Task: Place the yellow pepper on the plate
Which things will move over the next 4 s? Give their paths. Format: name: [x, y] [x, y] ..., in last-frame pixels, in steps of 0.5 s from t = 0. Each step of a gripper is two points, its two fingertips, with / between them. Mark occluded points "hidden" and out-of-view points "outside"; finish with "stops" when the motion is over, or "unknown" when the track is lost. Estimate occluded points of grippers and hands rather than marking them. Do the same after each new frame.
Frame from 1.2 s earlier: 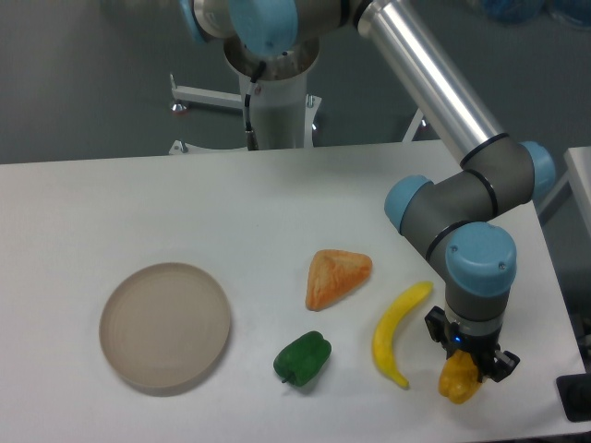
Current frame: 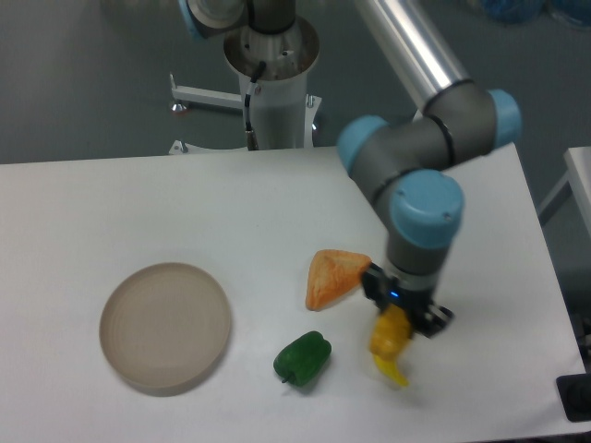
yellow pepper: [391, 332] [280, 302] [190, 303] [154, 311] stops
gripper: [411, 331]/[393, 319] [297, 292]/[279, 284] [199, 292]/[181, 286] [164, 301]/[147, 294] [162, 303]/[145, 297] [171, 306]/[133, 292] [207, 309]/[159, 292] [300, 303]/[252, 281] [362, 302]/[315, 275]

